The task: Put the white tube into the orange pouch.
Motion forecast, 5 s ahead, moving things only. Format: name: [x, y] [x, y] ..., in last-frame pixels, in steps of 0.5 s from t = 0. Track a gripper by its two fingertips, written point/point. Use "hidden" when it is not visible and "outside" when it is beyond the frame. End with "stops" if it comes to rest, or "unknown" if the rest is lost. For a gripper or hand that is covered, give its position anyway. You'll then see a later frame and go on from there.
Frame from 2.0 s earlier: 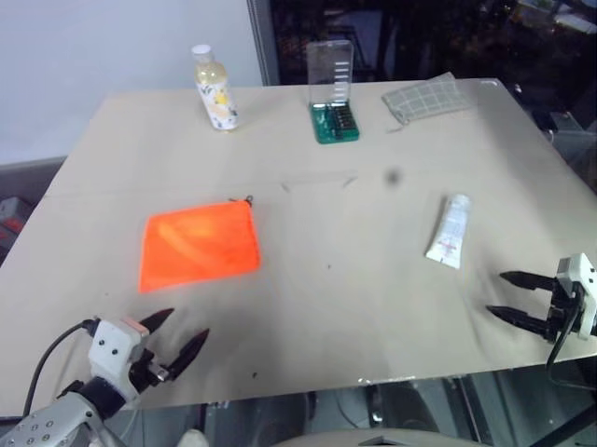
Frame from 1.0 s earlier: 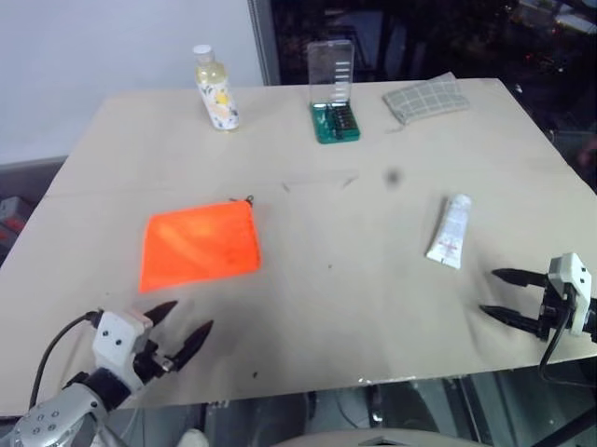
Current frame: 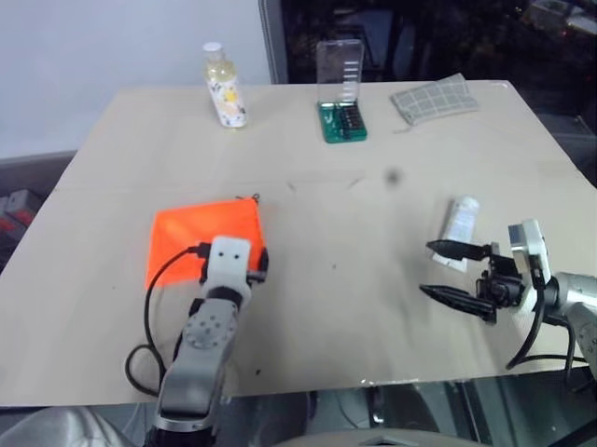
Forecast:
orange drawstring pouch: [201, 244] [201, 244] [197, 246] [196, 254] [196, 257] [194, 258] [192, 259] [193, 259] [193, 259] [188, 257] [184, 260]
white tube: [451, 231] [451, 231] [451, 231] [451, 231] [449, 230] [447, 229] [447, 229] [446, 226] [445, 223] stops
left gripper: [221, 244]/[265, 248] [220, 243]/[261, 244] [229, 250]/[234, 250] [215, 260]/[239, 267] [208, 260]/[250, 271] [208, 263]/[252, 274] [209, 264]/[254, 276] [212, 266]/[250, 276] [215, 268]/[247, 277] [215, 268]/[220, 270] [215, 250]/[218, 252]
right gripper: [425, 244]/[419, 287] [435, 232]/[420, 265] [472, 208]/[436, 220] [475, 223]/[439, 230] [469, 226]/[432, 233] [461, 225]/[425, 234] [456, 223]/[422, 231] [451, 226]/[429, 231] [446, 228]/[436, 231] stops

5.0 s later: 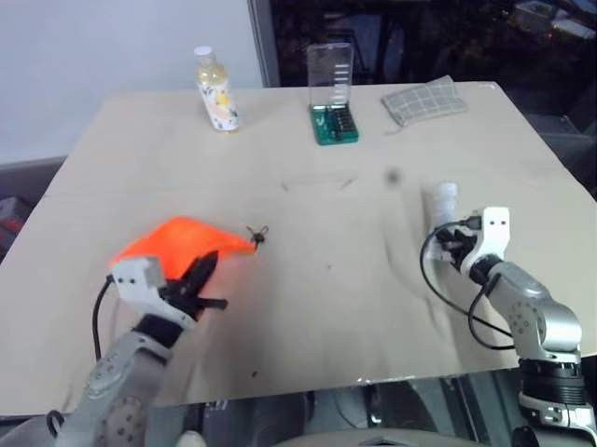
orange drawstring pouch: [184, 260] [191, 258] [194, 262] [201, 265] [200, 265] [200, 264] [198, 264] [198, 264] [193, 263] [188, 264] [186, 264]
white tube: [442, 222] [369, 235] [358, 247] [361, 249] [365, 255] [369, 264] stops
left gripper: [215, 250]/[218, 252] [220, 246]/[224, 248] [235, 249]/[239, 250] [222, 228]/[250, 249] [236, 235]/[268, 254] [231, 238]/[265, 253] [230, 240]/[263, 258] [230, 238]/[263, 257] [215, 238]/[251, 253] [205, 251]/[242, 266] [189, 253]/[229, 266]
right gripper: [445, 229]/[435, 233] [381, 237]/[366, 247] [368, 248]/[354, 258] [370, 250]/[355, 259] [375, 256]/[360, 265] [380, 264]/[366, 274] stops

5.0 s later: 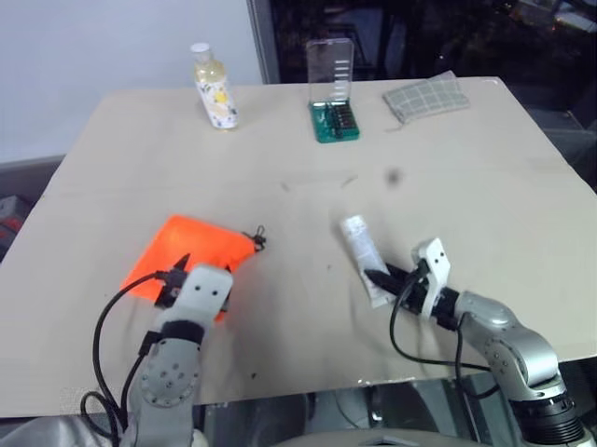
orange drawstring pouch: [186, 264] [185, 263] [183, 260] [180, 258] [179, 257] [203, 257] [234, 260] [229, 263] [231, 263] [238, 262] [235, 261]
white tube: [368, 262] [368, 262] [368, 262] [367, 261] [366, 261] [361, 266] [339, 275] [305, 276] [296, 273] [286, 275] [268, 270]
left gripper: [189, 253]/[229, 266] [179, 258]/[220, 276] [164, 271]/[207, 287] [166, 261]/[201, 274] [187, 259]/[203, 265] [240, 250]/[245, 252] [276, 238]/[280, 240] [264, 247]/[268, 249] [260, 244]/[264, 246] [276, 244]/[280, 246] [273, 259]/[277, 261]
right gripper: [379, 262]/[364, 271] [378, 262]/[363, 271] [378, 262]/[363, 271] [377, 262]/[362, 271] [376, 262]/[361, 271] [373, 265]/[359, 277] [353, 270]/[344, 286] [321, 270]/[316, 287] [312, 267]/[308, 283] [306, 269]/[302, 284] [282, 264]/[277, 279]

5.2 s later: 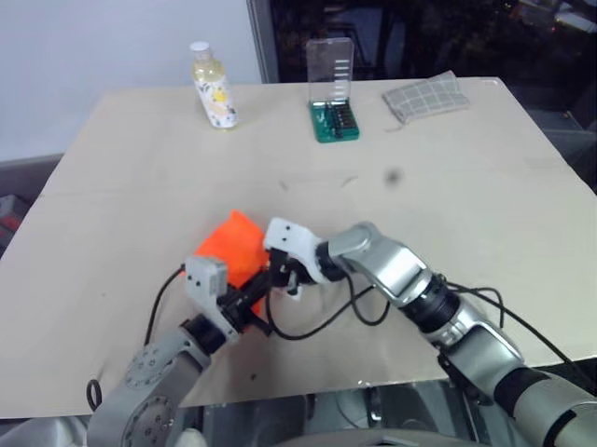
orange drawstring pouch: [234, 260] [240, 253] [246, 248] [242, 248] [239, 250] [236, 254] [234, 255] [235, 255] [237, 253] stops
white tube: [261, 268] [268, 266] [277, 265] [259, 261] [246, 258] [242, 259] [239, 260] [239, 259] stops
left gripper: [271, 265]/[275, 267] [272, 259]/[276, 261] [271, 253]/[275, 255] [274, 253]/[278, 255] [273, 262]/[276, 264] [268, 276]/[271, 279] [268, 279]/[271, 282] [268, 273]/[271, 276] [264, 239]/[271, 245] [259, 205]/[271, 214] [275, 193]/[287, 202]
right gripper: [272, 262]/[268, 277] [300, 255]/[291, 283] [335, 252]/[323, 292] [308, 234]/[300, 279] [306, 217]/[291, 255] [324, 214]/[298, 235] [303, 223]/[287, 237] [293, 231]/[290, 236] [291, 216]/[287, 223] [288, 200]/[285, 209] [280, 199]/[278, 209]

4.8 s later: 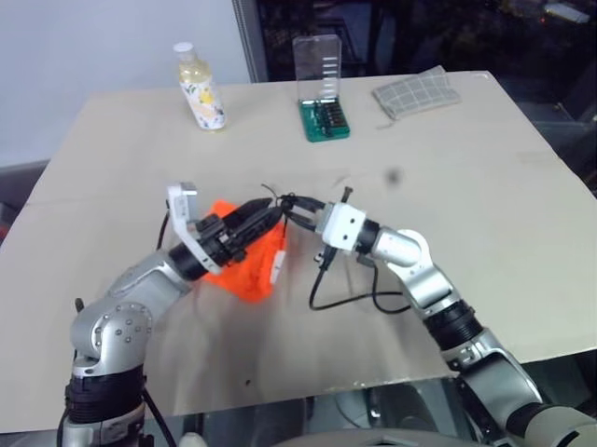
left gripper: [272, 198]/[284, 209] [278, 189]/[289, 195] [276, 183]/[279, 186] [265, 130]/[268, 133] [264, 169]/[267, 170] [278, 178]/[282, 180] [282, 174]/[286, 176] [284, 173]/[288, 175] [285, 181]/[289, 183] [285, 179]/[288, 182] [281, 149]/[285, 152]
right gripper: [282, 197]/[280, 206] [278, 202]/[275, 213] [278, 207]/[275, 216] [283, 222]/[281, 231] [290, 185]/[286, 194] [290, 178]/[286, 187] [287, 181]/[283, 191] [287, 182]/[279, 199] [291, 178]/[274, 213] [292, 184]/[270, 220] [290, 186]/[272, 210]

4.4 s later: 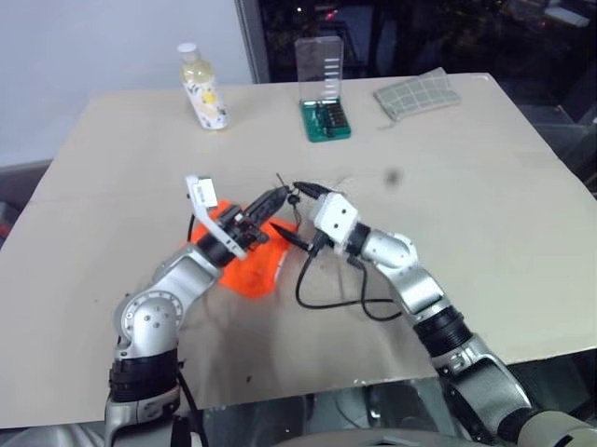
orange drawstring pouch: [241, 248] [238, 242] [234, 235] [240, 224] [256, 219] [270, 216] stops
white tube: [243, 254] [242, 248] [240, 241] [244, 229] [259, 224] [271, 221] [273, 223] [274, 225] [275, 225] [275, 225] hidden
left gripper: [285, 185]/[289, 188] [282, 155]/[286, 158] [278, 125]/[282, 128] [271, 86]/[275, 89] [258, 74]/[261, 77] [246, 65]/[250, 68] [247, 71]/[251, 74] [248, 76]/[252, 79] [249, 79]/[253, 82] [253, 82]/[257, 85] [249, 68]/[253, 72]
right gripper: [293, 183]/[270, 222] [291, 185]/[272, 212] [288, 187]/[274, 203] [289, 167]/[274, 184] [294, 130]/[272, 156] [292, 99]/[264, 132] [277, 101]/[252, 133] [261, 107]/[247, 126] [259, 111]/[251, 122] [260, 103]/[247, 120] [271, 126]/[259, 142]

